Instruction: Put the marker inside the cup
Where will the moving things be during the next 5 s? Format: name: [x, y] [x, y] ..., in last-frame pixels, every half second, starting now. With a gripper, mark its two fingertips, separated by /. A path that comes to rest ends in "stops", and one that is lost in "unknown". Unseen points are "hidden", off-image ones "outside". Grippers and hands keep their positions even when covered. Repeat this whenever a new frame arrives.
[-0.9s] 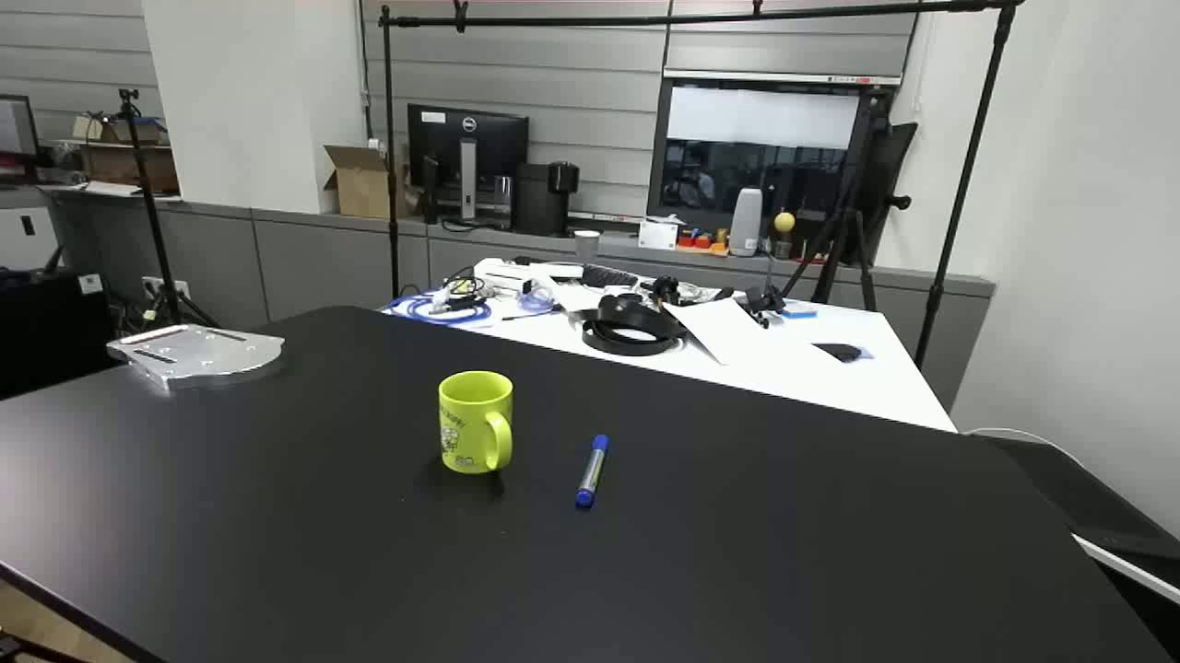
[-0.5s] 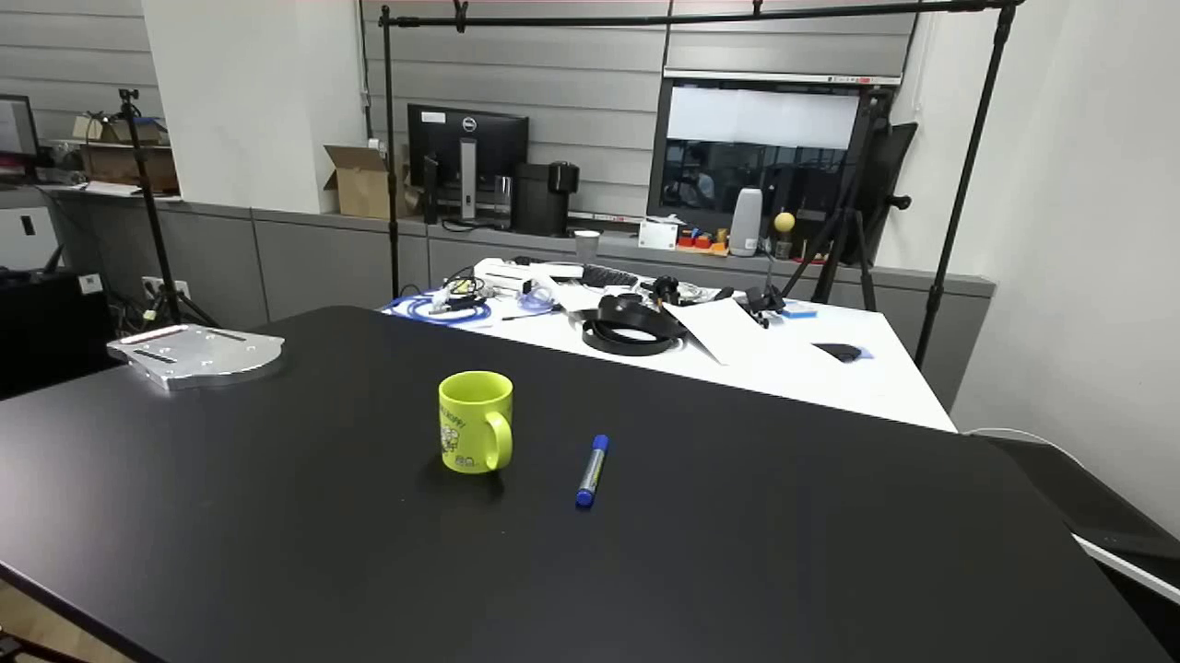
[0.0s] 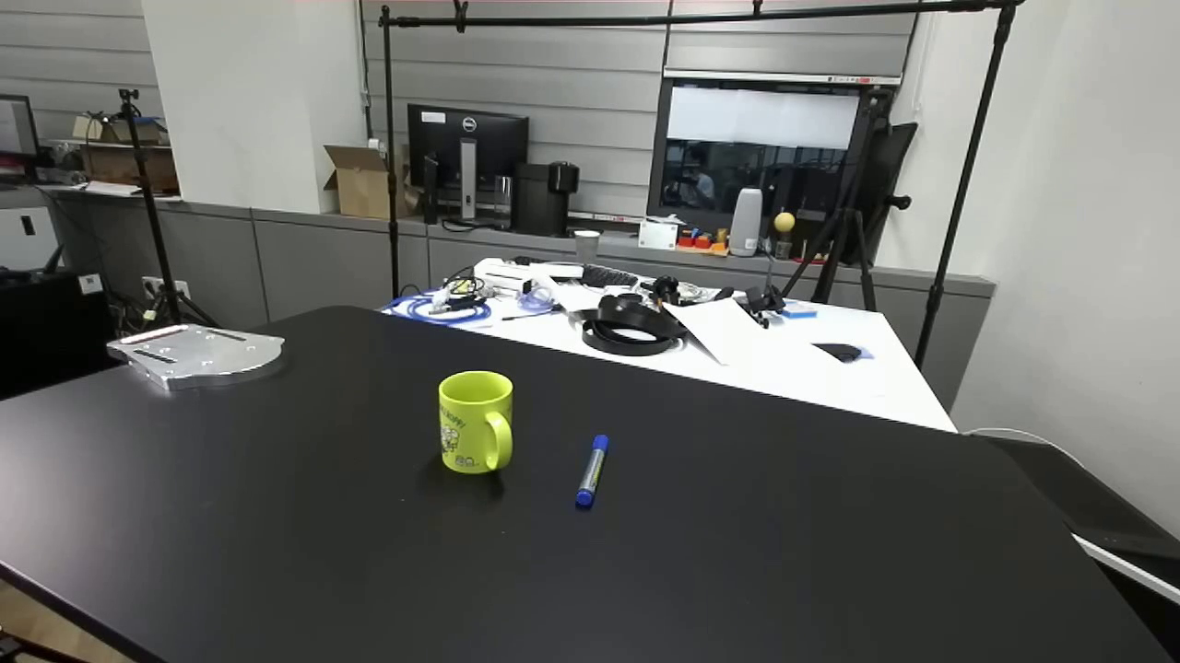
gripper: outside [750, 71]/[642, 79] [773, 117]/[670, 126] [805, 185]/[710, 189] [713, 291]/[636, 282] [672, 324]/[599, 314] [643, 366]/[573, 353] [627, 432]/[558, 421] [628, 462]/[560, 452] [617, 466]/[578, 461] [606, 465]/[591, 462]

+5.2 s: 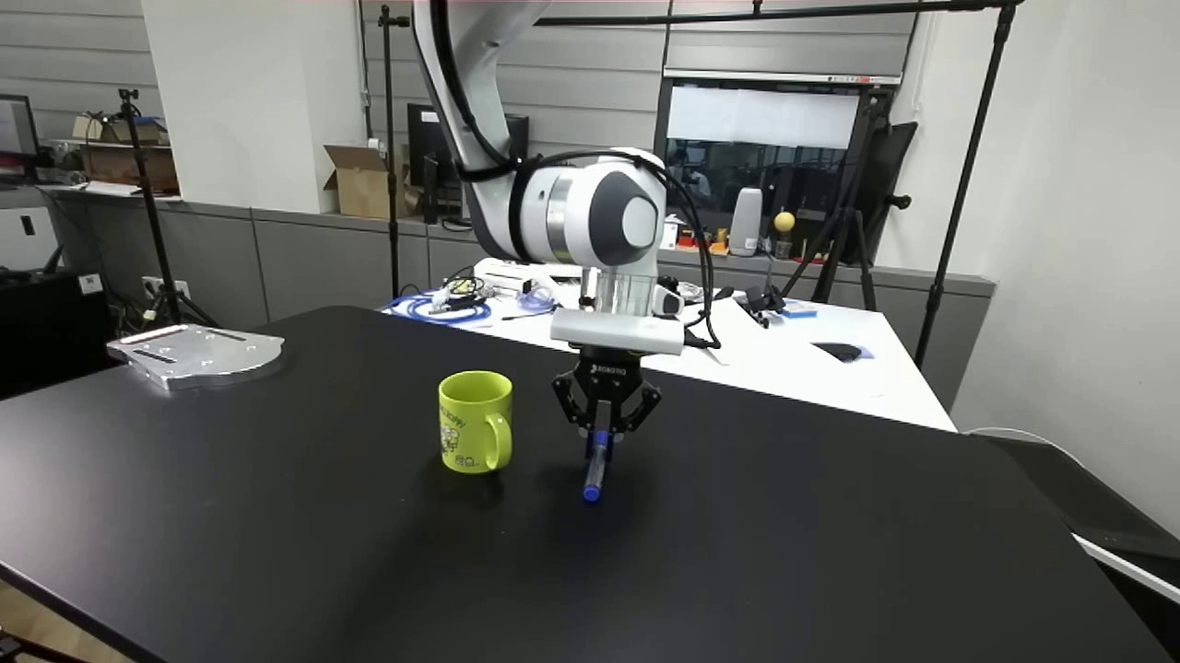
blue marker: [597, 466] [596, 387] [563, 339] [534, 318] [525, 306] [529, 301] [525, 291] [486, 317] [498, 341] [482, 360] [478, 379]
gripper: [606, 460]/[591, 458] [606, 382]/[591, 382] [567, 328]/[551, 327] [542, 315]/[528, 316] [534, 292]/[521, 293] [535, 289]/[522, 291] [531, 273]/[518, 277] [491, 300]/[478, 302] [506, 321]/[492, 323] [490, 339]/[476, 341] [490, 346]/[458, 351]

